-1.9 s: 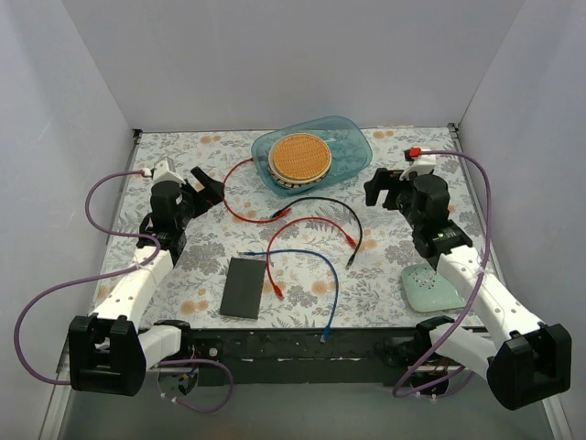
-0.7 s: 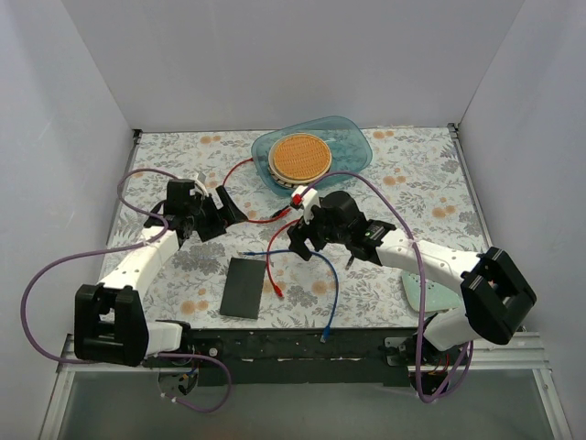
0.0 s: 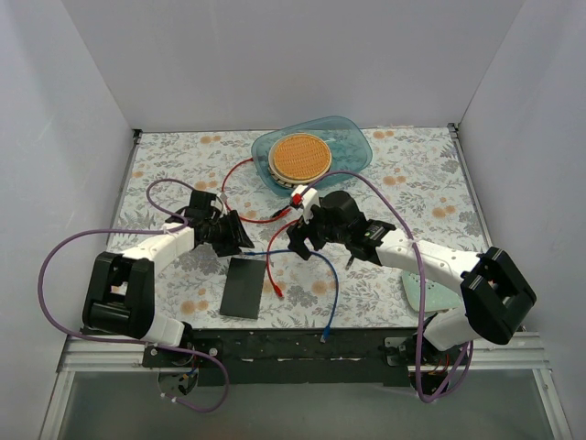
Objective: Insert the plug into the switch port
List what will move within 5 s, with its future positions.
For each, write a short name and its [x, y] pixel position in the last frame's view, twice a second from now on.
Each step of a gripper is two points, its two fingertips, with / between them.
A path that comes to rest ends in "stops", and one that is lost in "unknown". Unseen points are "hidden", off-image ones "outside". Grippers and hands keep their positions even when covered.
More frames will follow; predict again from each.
blue network cable: [320, 258] [330, 260] [331, 260] [331, 260] [331, 260] [335, 261] [341, 262] [341, 262] [341, 263] [342, 263] [331, 281]
robot's left gripper: [241, 251]/[253, 246] [248, 252]/[250, 252] [242, 252]/[259, 244] [249, 253]/[262, 248] [245, 253]/[259, 248] [251, 256]/[260, 253] [256, 256]/[258, 256] [240, 249]/[267, 241] [232, 249]/[259, 236] [227, 247]/[251, 232] [231, 245]/[254, 231]
robot's right gripper: [288, 246]/[304, 226] [289, 246]/[304, 225] [289, 246]/[304, 225] [288, 246]/[304, 225] [289, 246]/[304, 225] [289, 246]/[305, 225] [289, 246]/[305, 225] [279, 247]/[293, 225] [278, 253]/[289, 235] [272, 259]/[279, 245] [274, 251]/[274, 251]

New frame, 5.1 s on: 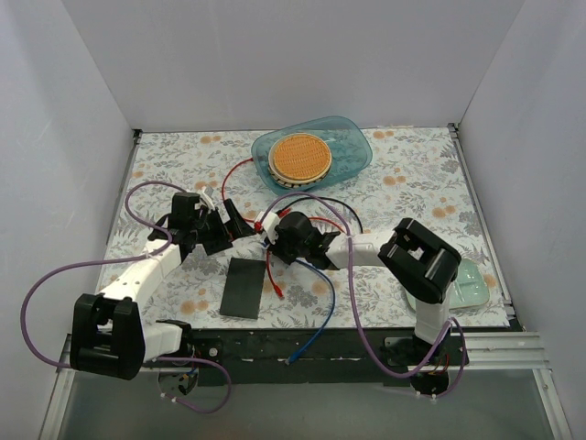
blue network cable: [330, 283] [331, 279] [334, 282] [331, 285] [332, 286] [331, 283] [345, 273] [360, 267] [364, 270] [364, 267] [353, 248]
robot's left gripper: [231, 245]/[254, 231] [248, 237]/[265, 228] [262, 238]/[271, 233] [268, 235]/[271, 234] [269, 235]/[272, 233] [266, 234]/[273, 230] [252, 206]/[274, 200] [267, 197]/[282, 207] [288, 207]/[295, 223] [297, 218]/[300, 224] [293, 204]/[295, 204]
robot's right gripper: [274, 251]/[274, 251] [272, 237]/[272, 237] [275, 243]/[275, 243] [278, 247]/[281, 241] [274, 247]/[278, 239] [274, 240]/[274, 240] [286, 228]/[286, 228] [296, 235]/[296, 235] [299, 238]/[299, 238] [299, 233]/[299, 233] [298, 225]/[306, 206]

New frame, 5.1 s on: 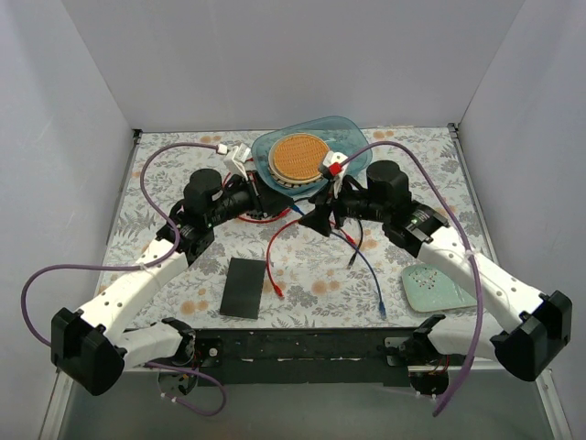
blue network cable: [352, 246] [343, 238] [341, 238] [339, 238] [340, 241] [344, 247] [334, 264] [333, 275] [341, 268] [344, 266] [341, 270]
black network switch: [243, 288] [243, 288] [243, 288] [243, 288] [243, 288] [243, 288] [243, 288] [246, 282] [257, 265] [263, 260] [261, 260]
red network cable: [293, 223] [293, 223] [293, 223] [293, 223] [293, 223] [292, 221] [292, 220] [294, 216] [298, 206] [301, 200] [302, 200]
robot's left gripper: [291, 199]/[293, 199] [288, 198]/[290, 197] [287, 198]/[289, 197] [288, 197]/[290, 196] [267, 203]/[293, 195] [237, 234]/[263, 220] [218, 257]/[243, 239] [231, 269]/[251, 252] [246, 249]/[264, 234] [245, 252]/[267, 236] [243, 256]/[266, 240]
robot's right gripper: [298, 220]/[308, 200] [293, 213]/[305, 198] [292, 210]/[299, 199] [292, 205]/[292, 205] [294, 210]/[294, 210] [290, 258]/[290, 258] [284, 296]/[284, 296] [275, 291]/[275, 291] [288, 270]/[288, 270] [298, 265]/[298, 265] [288, 279]/[288, 279]

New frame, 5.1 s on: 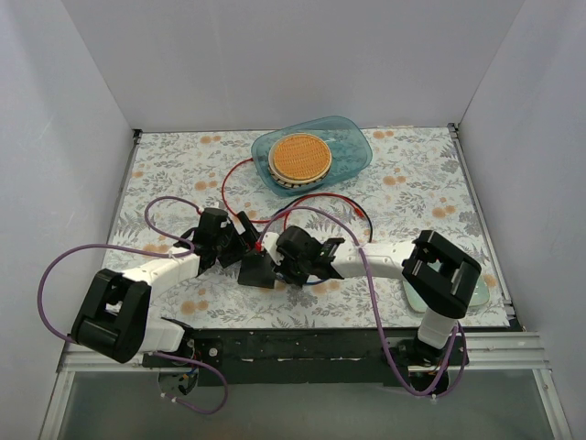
robot's left gripper: [242, 256]/[265, 240] [236, 258]/[260, 244] [229, 263]/[252, 249] [234, 262]/[255, 248] [235, 261]/[256, 247] [236, 261]/[257, 247] [236, 260]/[257, 247] [237, 260]/[257, 246] [238, 260]/[257, 246] [240, 266]/[257, 253] [242, 268]/[258, 254]
robot's right gripper: [288, 279]/[288, 279] [283, 282]/[283, 282] [283, 282]/[283, 282] [285, 280]/[285, 280] [287, 283]/[287, 283] [283, 284]/[283, 284] [280, 283]/[280, 283] [278, 287]/[278, 287] [279, 286]/[279, 286] [288, 290]/[288, 290] [289, 292]/[289, 292]

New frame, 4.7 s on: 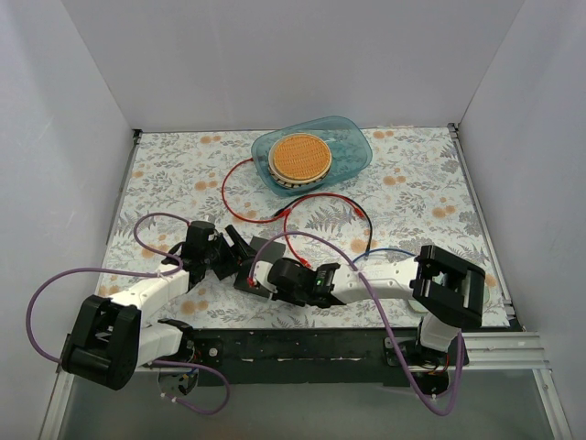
blue network cable: [347, 269] [345, 269] [344, 270] [345, 271] [346, 272] [346, 272] [346, 272] [346, 272] [345, 273] [341, 276] [340, 278]

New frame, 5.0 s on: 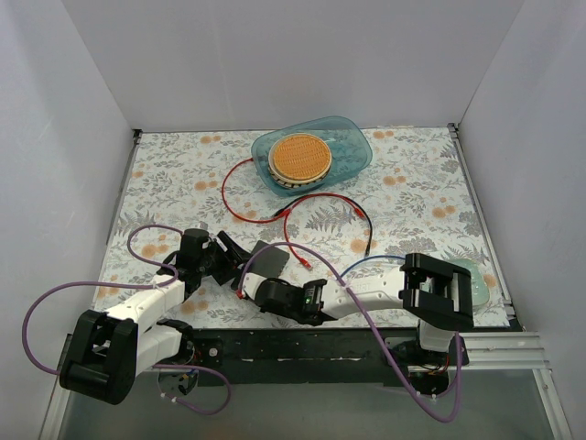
blue network cable: [340, 278] [338, 278] [338, 276] [340, 270] [341, 268] [337, 267] [336, 267] [335, 266] [333, 268] [329, 271] [329, 274]
black network switch: [260, 270] [260, 270] [259, 267] [257, 261] [258, 259] [259, 260] [259, 260] [259, 259] [258, 257] [259, 256] [265, 254]
robot's left gripper: [241, 270]/[253, 257] [240, 270]/[253, 256] [240, 269]/[252, 255] [238, 267]/[250, 253] [240, 263]/[251, 249] [239, 261]/[250, 247] [240, 261]/[252, 247] [240, 261]/[250, 249] [240, 260]/[249, 250] [240, 259]/[249, 249] [246, 252]/[255, 243]
robot's right gripper: [282, 297]/[282, 297] [281, 296]/[281, 296] [280, 294]/[280, 294] [285, 280]/[285, 280] [284, 282]/[284, 282] [280, 283]/[280, 283] stops

